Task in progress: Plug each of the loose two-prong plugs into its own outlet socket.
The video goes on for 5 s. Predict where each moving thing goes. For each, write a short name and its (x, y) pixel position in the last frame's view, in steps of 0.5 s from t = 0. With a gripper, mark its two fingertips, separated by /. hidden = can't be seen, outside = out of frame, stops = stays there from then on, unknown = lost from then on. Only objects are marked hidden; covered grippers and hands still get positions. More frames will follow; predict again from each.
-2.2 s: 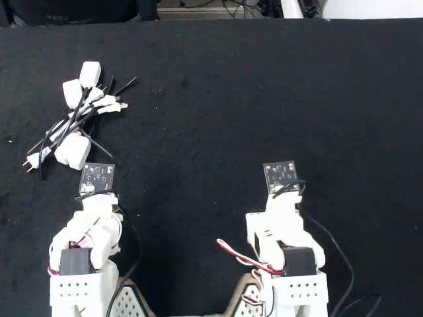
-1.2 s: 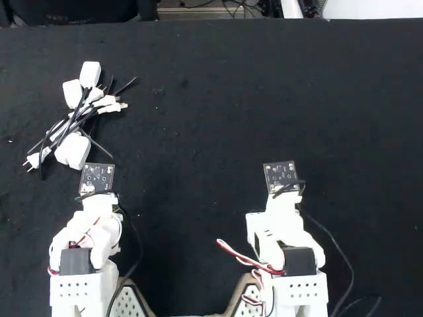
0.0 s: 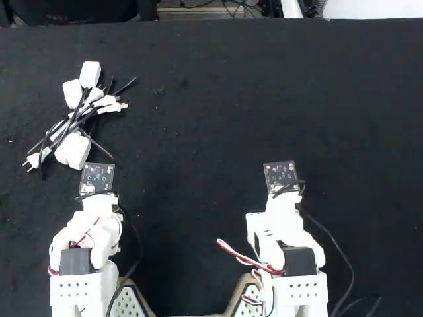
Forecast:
left gripper: (108, 200)/(102, 200) (108, 200)/(102, 200) (108, 200)/(102, 200) (108, 200)/(102, 200) (104, 194)/(98, 194) (99, 185)/(90, 185) (93, 175)/(83, 175) (91, 171)/(81, 171) (95, 168)/(79, 170) (97, 161)/(68, 161) (83, 147)/(54, 145)
right gripper: (269, 205)/(276, 204) (269, 205)/(276, 204) (269, 205)/(276, 204) (269, 205)/(276, 204) (274, 198)/(285, 196) (281, 187)/(302, 183) (289, 175)/(318, 169) (304, 166)/(325, 162) (311, 158)/(323, 158) (280, 159)/(291, 158) (251, 163)/(261, 161)

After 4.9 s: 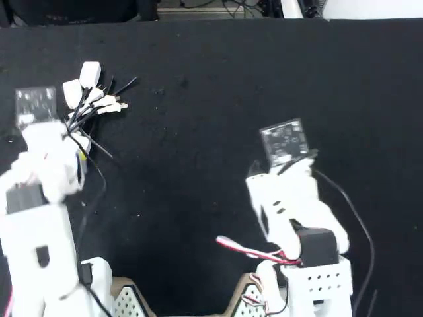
white outlet socket with black cord: (79, 149) (79, 149) (79, 149) (79, 149) (79, 149) (79, 153) (47, 154) (31, 180) (116, 201) (148, 208) (153, 213)
white two-prong plug with black cord: (96, 106) (96, 106) (96, 106) (96, 106) (96, 106) (96, 106) (91, 104) (73, 114) stops
left gripper: (83, 152)/(53, 149) (82, 129)/(57, 129) (86, 136)/(61, 136) (90, 142)/(66, 144) (94, 149)/(70, 151) (90, 156)/(72, 153) (57, 160)/(40, 154) (41, 185)/(25, 177) (128, 203)/(111, 194) (150, 211)/(135, 202) (142, 210)/(133, 205)
right gripper: (256, 160)/(266, 159) (233, 173)/(242, 170) (233, 176)/(241, 173) (232, 180)/(241, 176) stops

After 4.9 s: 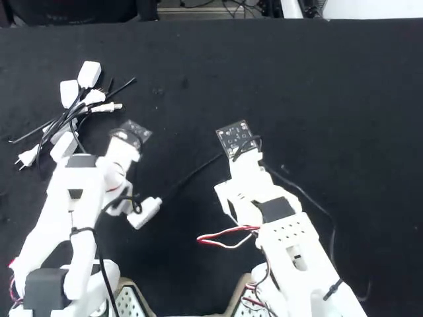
white outlet socket with black cord: (149, 208) (160, 222) (159, 221) (154, 220) (146, 219) (152, 213) (170, 196) (175, 185) (173, 185) stops
left gripper: (137, 207)/(128, 201) (166, 210)/(157, 204) (186, 195)/(177, 190) (170, 191)/(161, 186) (133, 198)/(124, 195) (142, 215)/(133, 210) (170, 205)/(158, 200) (169, 182)/(156, 181) (139, 170)/(129, 178) (106, 166)/(95, 172) (73, 164)/(59, 167)
right gripper: (232, 183)/(241, 180) (254, 176)/(263, 175) (278, 171)/(286, 171) stops

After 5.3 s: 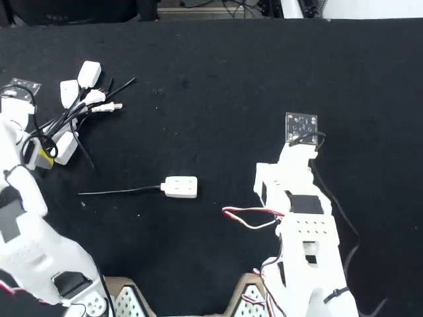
white two-prong plug with black cord: (73, 114) (59, 114) (44, 114) (88, 117) (177, 132) (212, 149) (206, 157) stops
left gripper: (53, 163)/(38, 163) (32, 148)/(21, 147) (12, 134)/(3, 131) (62, 127)/(54, 125) (139, 140)/(131, 137) (169, 155)/(162, 152) (161, 166)/(154, 164) (153, 171)/(143, 171) (153, 174)/(143, 180) (153, 176)/(144, 186) (153, 176)/(145, 187)
right gripper: (278, 171)/(286, 171) (278, 171)/(286, 171) (278, 171)/(286, 171) (279, 171)/(288, 171) (285, 171)/(293, 172) (290, 172)/(299, 173) (284, 170)/(294, 171) (274, 165)/(288, 166) (265, 173)/(285, 173) (240, 168)/(262, 164) (240, 165)/(262, 161)

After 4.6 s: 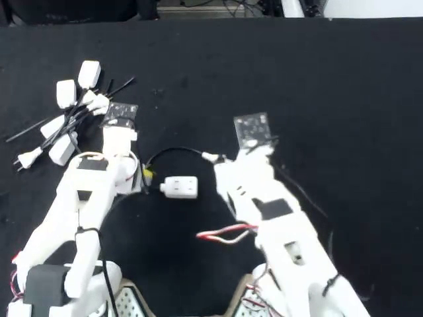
white two-prong plug with black cord: (205, 157) (205, 157) (205, 157) (205, 157) (205, 157) (204, 159) (226, 145) (231, 177) (231, 187) (222, 191) (217, 193)
right gripper: (234, 165)/(256, 160) (242, 165)/(264, 161) (249, 165)/(271, 161) (253, 161)/(275, 158) (229, 159)/(249, 151) (214, 168)/(225, 159) (240, 162)/(250, 157) (248, 195)/(257, 188) (249, 206)/(261, 197) (232, 212)/(244, 203) (220, 212)/(231, 204)

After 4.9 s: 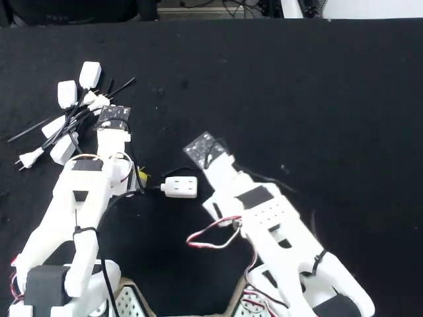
white two-prong plug with black cord: (217, 192) (217, 195) (258, 174) (271, 172) (272, 173) (272, 173) (272, 173) (272, 173) (272, 173) (272, 173) (268, 175)
right gripper: (219, 211)/(231, 203) (221, 215)/(231, 207) (263, 192)/(273, 190) (275, 182)/(287, 181) (273, 191)/(280, 182) (270, 200)/(271, 183) (266, 198)/(269, 181) (269, 186)/(281, 172) (280, 199)/(283, 181) (276, 207)/(274, 190) (268, 205)/(270, 192)

